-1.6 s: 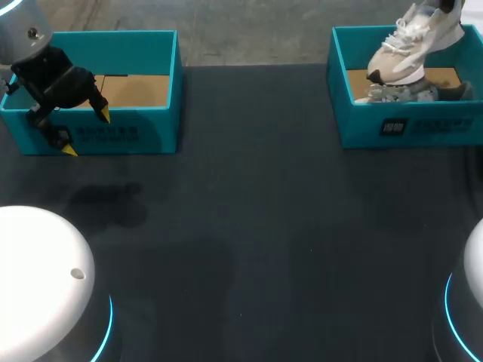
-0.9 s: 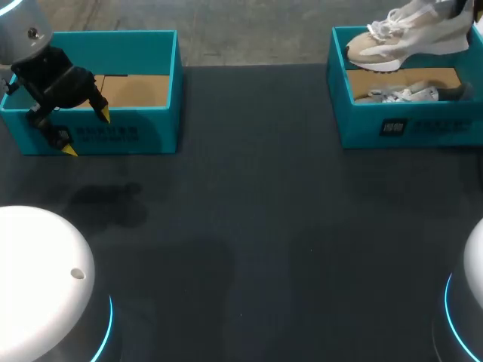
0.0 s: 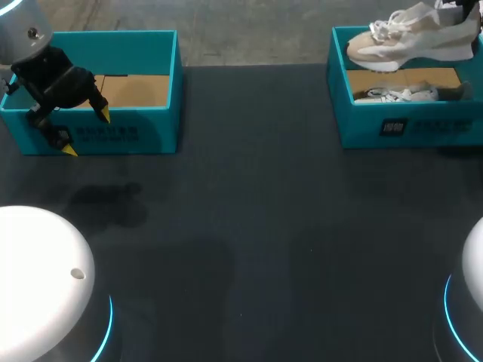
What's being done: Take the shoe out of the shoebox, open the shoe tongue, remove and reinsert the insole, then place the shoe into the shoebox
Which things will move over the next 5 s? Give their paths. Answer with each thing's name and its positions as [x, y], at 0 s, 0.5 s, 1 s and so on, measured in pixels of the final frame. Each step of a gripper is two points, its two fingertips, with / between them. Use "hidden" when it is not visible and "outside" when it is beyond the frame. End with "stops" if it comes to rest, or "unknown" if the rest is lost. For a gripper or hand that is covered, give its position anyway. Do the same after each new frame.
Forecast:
white and beige sneaker: [417, 38] [416, 42] [416, 46] [416, 47] [415, 50] [414, 53] [412, 55] [410, 58] [408, 57] [409, 61] [407, 65]
robot's right gripper: [477, 31]/outside [477, 41]/outside [476, 44]/[481, 43] [474, 43]/[481, 42] [473, 45]/[480, 44] [469, 50]/[476, 49] [465, 54]/[472, 53] [461, 59]/[468, 58] [462, 56]/[469, 55] [459, 61]/[466, 60] [456, 69]/[462, 69]

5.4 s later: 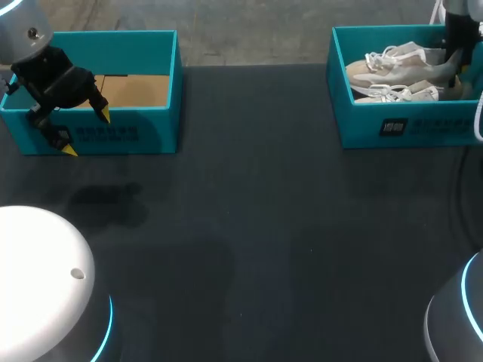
robot's right gripper: [454, 73]/[460, 72] [451, 77]/[457, 76] [448, 79]/[454, 79] [449, 78]/[454, 77] [446, 76]/[456, 75] [443, 74]/[460, 71] [431, 61]/[465, 56] [426, 47]/[461, 42] [417, 46]/[454, 42] [412, 62]/[450, 58] [408, 83]/[448, 82]

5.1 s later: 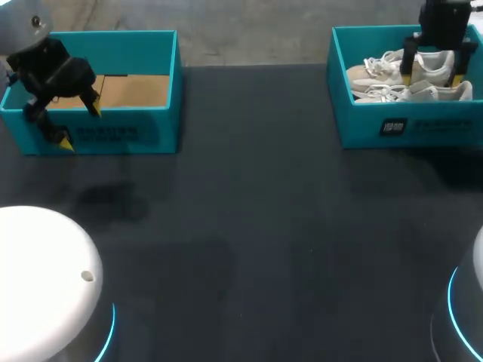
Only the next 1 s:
robot's left gripper: [94, 116]/[71, 147] [46, 88]/[39, 120] [16, 80]/[32, 107]
robot's right gripper: [408, 87]/[448, 86] [408, 102]/[449, 105] [410, 105]/[450, 109]

